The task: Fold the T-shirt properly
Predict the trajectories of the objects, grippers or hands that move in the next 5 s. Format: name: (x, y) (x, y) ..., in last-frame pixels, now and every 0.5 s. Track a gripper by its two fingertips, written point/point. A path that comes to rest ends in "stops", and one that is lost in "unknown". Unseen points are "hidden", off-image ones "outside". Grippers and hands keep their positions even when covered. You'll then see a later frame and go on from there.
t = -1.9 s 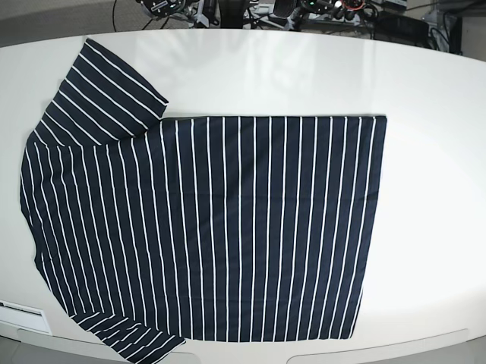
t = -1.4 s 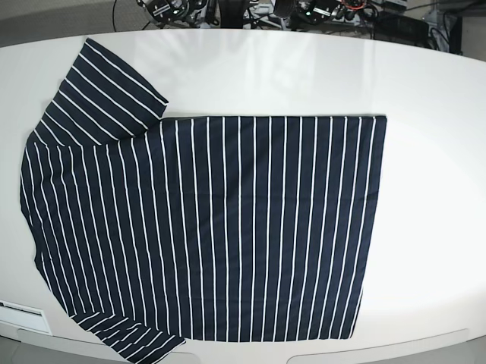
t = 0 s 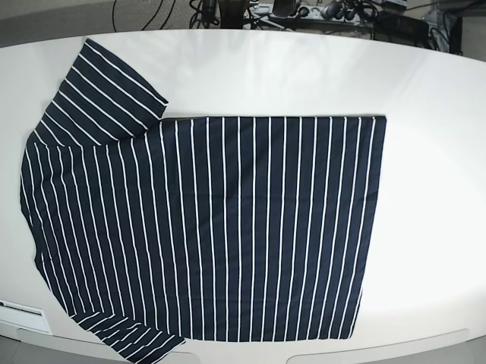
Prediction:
robot's left gripper: outside outside (345, 64)/(344, 64) (370, 90)/(370, 90) (381, 112)/(374, 84) (378, 108)/(378, 81) (351, 126)/(351, 101) (345, 122)/(345, 120) (346, 122)/(346, 120) stops
robot's right gripper: outside (96, 15)/(95, 15) (113, 46)/(112, 47) (83, 102)/(82, 103) (90, 90)/(89, 91) (96, 87)/(95, 88) (97, 87)/(96, 88) (88, 109)/(87, 110) (71, 124)/(51, 136) (69, 131)/(51, 141) (59, 144)/(57, 145)

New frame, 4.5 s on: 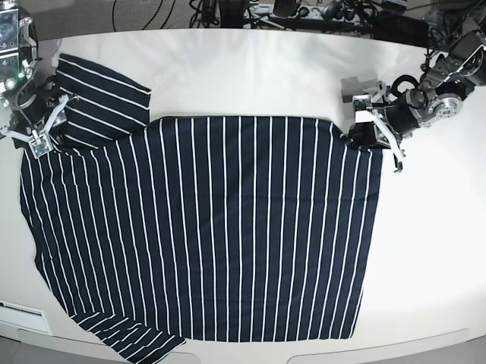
navy striped T-shirt: (193, 218) (194, 212) (194, 207) (193, 207) (191, 206) (191, 208) (193, 216) (193, 220) (195, 226) (194, 223) (192, 220)
robot's left gripper: (346, 122)/(346, 120) (348, 125)/(347, 124) (362, 101)/(362, 99) (362, 70)/(362, 68) (361, 131)/(361, 130) (366, 158)/(365, 156) (381, 161)/(380, 159) (379, 192)/(378, 190) (385, 219)/(381, 215) (371, 229)/(370, 229) (342, 191)/(342, 191)
robot's right gripper: (69, 131)/(51, 141) (59, 144)/(57, 145) (54, 124)/(52, 125) (55, 80)/(53, 81) (30, 126)/(28, 127) (44, 162)/(42, 164) (44, 185)/(42, 186) (51, 188)/(49, 189) (41, 224)/(29, 229) (60, 214)/(58, 214) (72, 177)/(71, 178)

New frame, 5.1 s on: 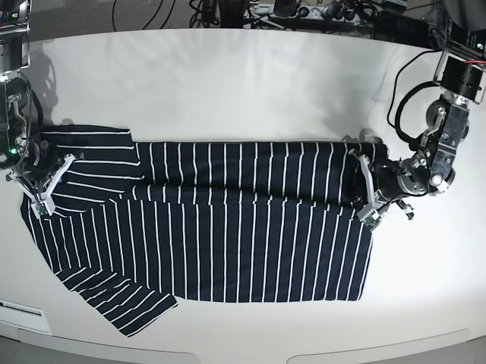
navy striped T-shirt: (192, 220) (194, 203) (195, 177) (197, 150) (199, 134) (204, 134) stops
robot's left gripper: (345, 187)/(345, 187) (353, 160)/(353, 160) (364, 118)/(364, 117) (367, 92)/(367, 92) (373, 97)/(372, 97) (376, 125)/(375, 125) (417, 240)/(417, 240) (401, 233)/(386, 240) (363, 224)/(362, 225) stops
robot's right gripper: (70, 173)/(69, 173) (68, 148)/(67, 148) (67, 103)/(66, 104) (62, 81)/(61, 81) (62, 88)/(61, 88) (58, 121)/(57, 121) (57, 125)/(56, 126) (58, 125)/(57, 126) (58, 138)/(57, 138) (32, 224)/(12, 226) (42, 218)/(32, 209)

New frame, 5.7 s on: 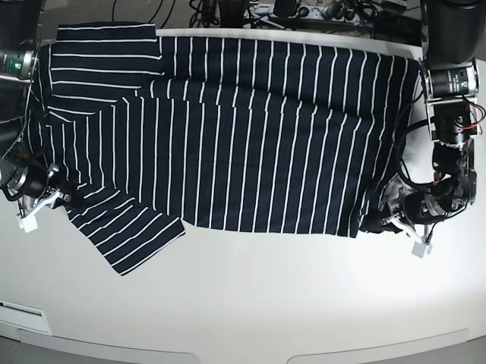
navy striped T-shirt: (207, 133) (207, 132) (207, 130) (205, 124) (205, 122) (204, 120) (202, 111) (199, 104) (197, 102) stops
robot's left gripper: (365, 224)/(364, 224) (363, 245)/(362, 245) (379, 239)/(379, 239) (398, 205)/(397, 205) (426, 211)/(426, 210) (423, 198)/(422, 197) (418, 153)/(417, 152) (400, 129)/(400, 128) (420, 107)/(407, 89) (422, 109)/(409, 92) (422, 109)/(409, 92)
robot's right gripper: (86, 208)/(85, 207) (72, 228)/(70, 228) (74, 192)/(73, 193) (54, 194)/(53, 195) (56, 210)/(54, 211) (61, 205)/(60, 206) (56, 175)/(55, 176) (56, 150)/(55, 151) (68, 166)/(48, 180) (82, 197)/(56, 203) (103, 192)/(81, 196)

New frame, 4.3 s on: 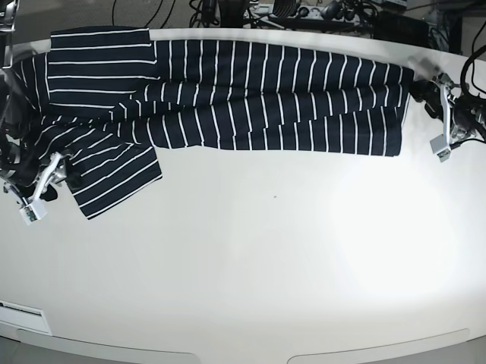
navy striped T-shirt: (197, 102) (198, 101) (199, 100) (201, 98) (206, 94) (207, 93) (207, 93) (207, 93) (207, 93) (207, 93) (195, 99)
robot's left gripper: (421, 109)/(408, 92) (422, 109)/(409, 92) (418, 113)/(405, 96) (417, 114)/(404, 98) (416, 116)/(403, 100) (416, 116)/(403, 100) (416, 116)/(403, 100) (418, 116)/(404, 100) (414, 118)/(400, 102) (414, 118)/(400, 102) (416, 144)/(402, 127)
robot's right gripper: (85, 189)/(61, 200) (86, 194)/(63, 197) (105, 192)/(103, 192) (109, 172)/(107, 173) (116, 108)/(115, 110) (102, 79)/(102, 81) (86, 80)/(85, 82) (65, 85)/(51, 108) (87, 119)/(86, 120) (96, 115)/(95, 115) (92, 112)/(91, 113)

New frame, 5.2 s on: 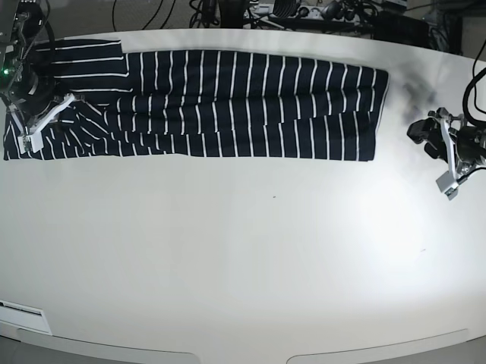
navy striped T-shirt: (187, 103) (181, 105) (176, 106) (173, 108) (179, 111) (185, 114) (195, 117) (213, 121) (219, 123) (195, 122) (183, 124)
robot's left gripper: (420, 151)/(406, 135) (407, 175)/(390, 167) (389, 140)/(374, 137) (357, 130)/(344, 129) (338, 129)/(325, 128) (344, 143)/(343, 143) (402, 150)/(400, 150) (405, 152)/(404, 152) (384, 154)/(383, 154) (310, 156)/(309, 155) (245, 149)/(244, 148)
robot's right gripper: (69, 122)/(69, 122) (60, 130)/(38, 129) (62, 132)/(38, 132) (64, 146)/(38, 147) (65, 145)/(40, 146) (69, 155)/(43, 159) (67, 167)/(66, 167) (98, 131)/(97, 131) (101, 126)/(100, 126) stops

